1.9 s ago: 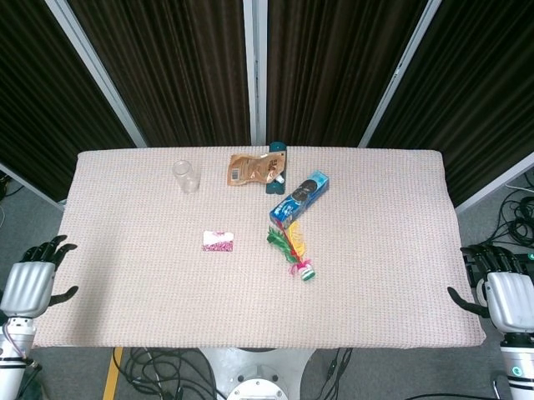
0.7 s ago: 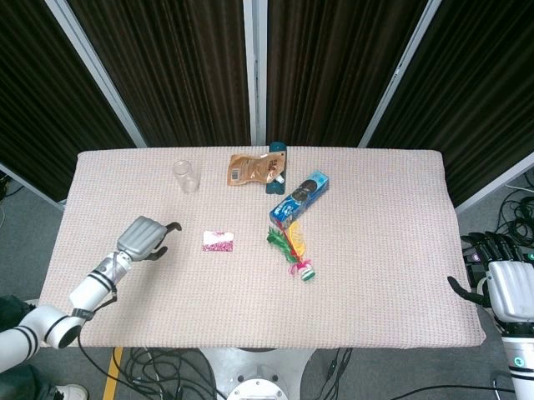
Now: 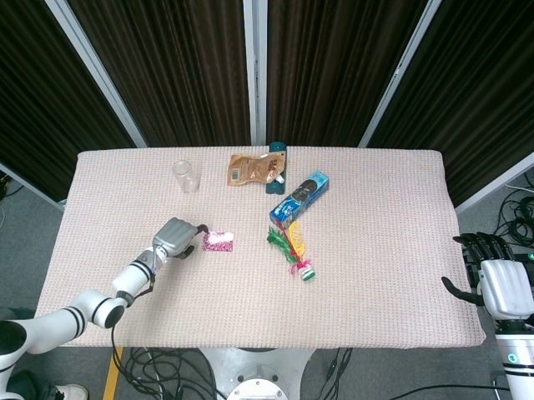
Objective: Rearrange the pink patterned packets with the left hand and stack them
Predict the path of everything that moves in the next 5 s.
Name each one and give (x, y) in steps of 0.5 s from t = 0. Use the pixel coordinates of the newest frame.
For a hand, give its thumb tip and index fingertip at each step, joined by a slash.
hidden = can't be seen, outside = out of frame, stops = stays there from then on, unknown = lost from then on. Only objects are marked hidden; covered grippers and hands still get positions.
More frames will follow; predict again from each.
pink patterned packet: (218, 242) (218, 244) (221, 252) (224, 260) (224, 262) (224, 269) stops
pink patterned packet: (218, 242) (218, 242) (219, 243) (219, 243) (220, 245) (223, 250) (224, 252) (215, 250) (195, 251) (184, 251) (182, 251)
left robot hand: (193, 248)/(207, 232) (200, 251)/(215, 237) (203, 262)/(219, 249) (205, 266)/(221, 252) (206, 262)/(221, 247) (208, 269)/(224, 255) (212, 268)/(227, 253) (206, 264)/(220, 249) (187, 265)/(201, 250) (182, 261)/(196, 241) (190, 254)/(203, 227)
right robot hand: (443, 278)/(454, 238) (445, 279)/(457, 239) (447, 280)/(459, 240) stops

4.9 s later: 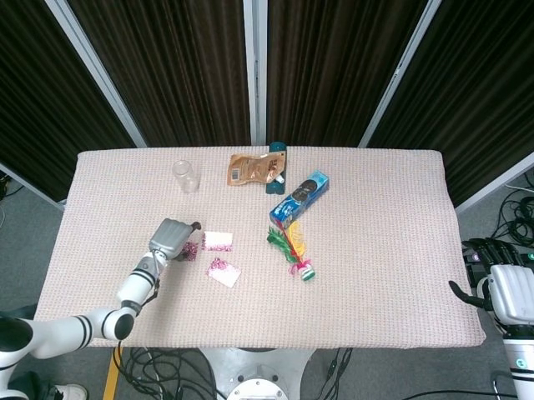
pink patterned packet: (218, 242) (218, 242) (218, 242) (217, 242) (216, 241) (218, 244) (221, 266) (223, 272) stops
left robot hand: (186, 255)/(199, 228) (206, 250)/(216, 223) (210, 254)/(220, 227) (211, 254)/(219, 229) (210, 252)/(217, 230) (209, 253)/(219, 232) (209, 276)/(222, 255) (210, 280)/(224, 259) (213, 279)/(227, 260) stops

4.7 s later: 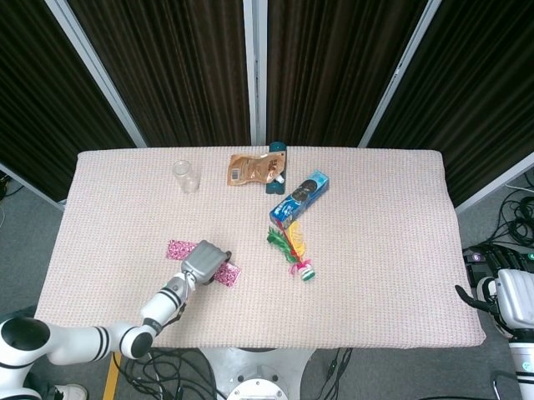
pink patterned packet: (182, 251) (182, 251) (182, 251) (182, 251) (182, 251) (186, 251) (210, 264) (220, 270) (223, 272) stops
left robot hand: (212, 280)/(227, 260) (212, 278)/(229, 254) (183, 265)/(195, 239) (177, 262)/(185, 237) (177, 262)/(184, 240) (179, 261)/(186, 241) (198, 272)/(210, 251) (209, 278)/(221, 258) (213, 280)/(226, 260) (214, 281)/(228, 260) (177, 262)/(184, 236)

